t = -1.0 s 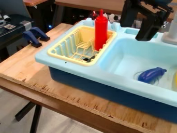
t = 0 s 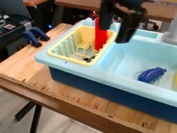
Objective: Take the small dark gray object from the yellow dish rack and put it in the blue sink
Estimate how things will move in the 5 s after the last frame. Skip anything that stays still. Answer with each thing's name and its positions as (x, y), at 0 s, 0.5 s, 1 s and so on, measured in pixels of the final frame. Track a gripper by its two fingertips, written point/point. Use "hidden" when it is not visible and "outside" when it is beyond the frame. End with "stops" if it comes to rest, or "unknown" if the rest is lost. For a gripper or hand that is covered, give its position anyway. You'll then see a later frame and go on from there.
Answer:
black robot gripper: (105, 29)/(122, 42) (76, 28)/(92, 38) (70, 34)/(84, 43) (70, 41)/(83, 50) (70, 47)/(81, 57) (74, 53)/(87, 61) (75, 55)/(90, 62) (76, 59)/(89, 63) (75, 61)/(85, 65) (77, 60)/(86, 63) (79, 58)/(86, 61)

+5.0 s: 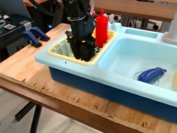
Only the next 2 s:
small dark gray utensil: hidden (102, 32) (129, 38) (131, 56) (130, 63)
black robot gripper: (79, 58)/(86, 61) (86, 40)/(93, 44) (112, 41)/(120, 46) (117, 58)/(124, 63) (116, 64)/(123, 69)

